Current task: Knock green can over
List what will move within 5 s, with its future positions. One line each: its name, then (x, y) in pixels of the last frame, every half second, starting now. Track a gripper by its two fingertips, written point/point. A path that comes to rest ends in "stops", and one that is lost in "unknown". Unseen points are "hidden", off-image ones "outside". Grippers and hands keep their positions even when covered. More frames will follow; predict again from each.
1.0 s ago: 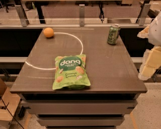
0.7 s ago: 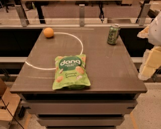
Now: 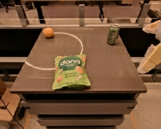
robot gripper: (140, 71)/(143, 29) (134, 66)/(141, 27) (129, 62)/(138, 25) (122, 56)/(135, 23) (114, 49)/(131, 22) (109, 46)/(127, 25) (107, 45)/(126, 28) (108, 45)/(126, 30) (108, 45)/(126, 33) (106, 44)/(123, 33) (105, 44)/(120, 33)

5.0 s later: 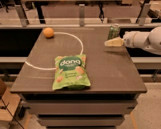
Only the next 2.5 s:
green soda can: (114, 35) (112, 34) (110, 34) (109, 33) (107, 35) (108, 40)
robot gripper: (105, 44)/(120, 33) (104, 40)/(114, 32) (103, 36)/(107, 31) (102, 36)/(106, 30) (101, 39)/(106, 33) (103, 45)/(107, 38)

